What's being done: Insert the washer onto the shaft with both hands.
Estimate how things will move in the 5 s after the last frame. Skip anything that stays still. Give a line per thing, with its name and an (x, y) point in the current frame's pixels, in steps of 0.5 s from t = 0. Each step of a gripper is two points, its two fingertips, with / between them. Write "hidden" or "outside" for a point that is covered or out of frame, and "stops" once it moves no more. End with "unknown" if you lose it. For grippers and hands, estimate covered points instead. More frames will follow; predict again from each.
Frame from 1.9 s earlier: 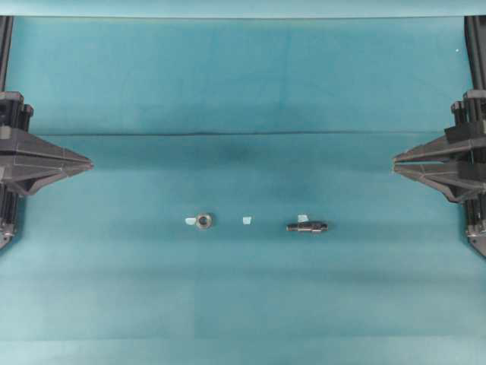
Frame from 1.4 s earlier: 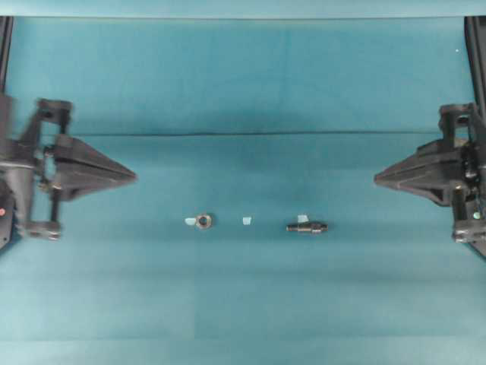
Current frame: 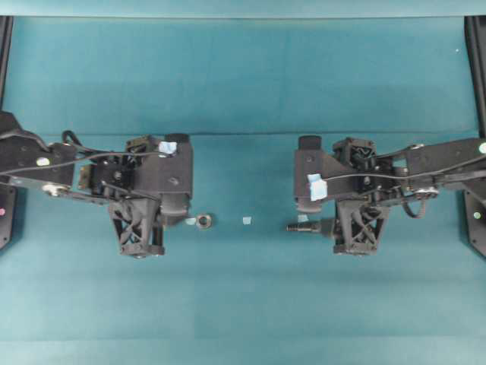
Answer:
robot's left gripper: (196, 202)/(196, 220) (199, 195)/(198, 240) (207, 198)/(206, 242) (214, 202)/(214, 244) (211, 201)/(212, 242) (211, 201)/(211, 242) (211, 202)/(211, 243) (211, 202)/(211, 244) (211, 202)/(211, 244) (211, 204)/(211, 242) (211, 210)/(211, 236)
robot's right gripper: (319, 222)/(319, 199) (320, 240)/(319, 192) (314, 247)/(313, 201) (311, 249)/(309, 202) (310, 249)/(309, 203) (309, 249)/(307, 204) (315, 250)/(314, 204) (315, 250)/(314, 205) (315, 250)/(314, 205) (316, 250)/(314, 205) (316, 240)/(315, 214)

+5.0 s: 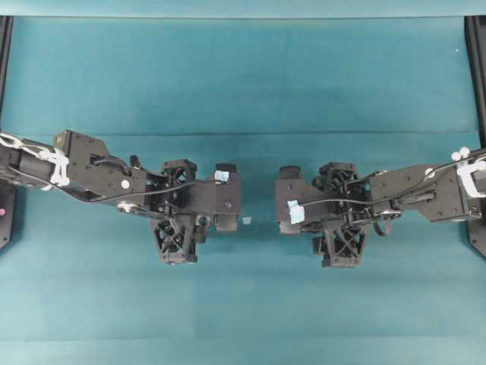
silver metal washer: (204, 221) (204, 221) (204, 221) hidden hidden (203, 210) (208, 207) (215, 207) (232, 209) (248, 213) (255, 218)
dark metal shaft: (307, 227) (306, 227) (306, 227) (303, 226) (301, 225) (293, 219) (294, 215) (292, 215) (288, 218) (281, 219) (277, 219)
robot's left gripper: (211, 210)/(211, 236) (211, 214)/(211, 232) (212, 216)/(212, 234) (212, 216)/(212, 234) (211, 214)/(211, 232) (205, 202)/(205, 222) (210, 196)/(210, 216) (212, 196)/(211, 216) (233, 196)/(233, 216) (251, 204)/(251, 225) (259, 208)/(259, 228)
robot's right gripper: (316, 240)/(315, 214) (316, 231)/(316, 226) (316, 231)/(316, 226) (316, 231)/(316, 226) (309, 227)/(309, 222) (303, 222)/(303, 217) (302, 219)/(302, 214) (301, 218)/(301, 213) (295, 223)/(295, 218) (286, 224)/(286, 219) (283, 224)/(283, 219)

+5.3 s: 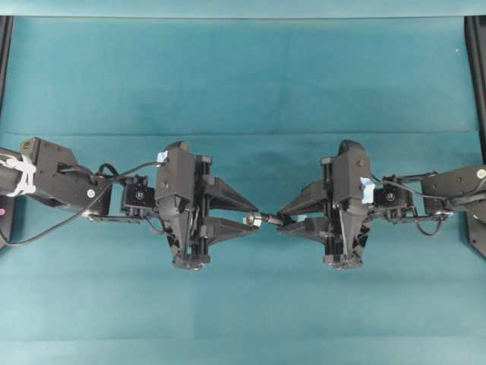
silver metal washer: (254, 219) (258, 220) (262, 221) (264, 222) (267, 223) stops
robot's left gripper: (257, 208)/(257, 228) (257, 205)/(257, 225) (265, 211)/(265, 230) (267, 211)/(267, 231) (270, 212)/(270, 232) (274, 214)/(275, 233) (275, 213)/(275, 233) (274, 203)/(274, 241) (270, 198)/(271, 244) (241, 196)/(241, 244) (204, 193)/(203, 240)

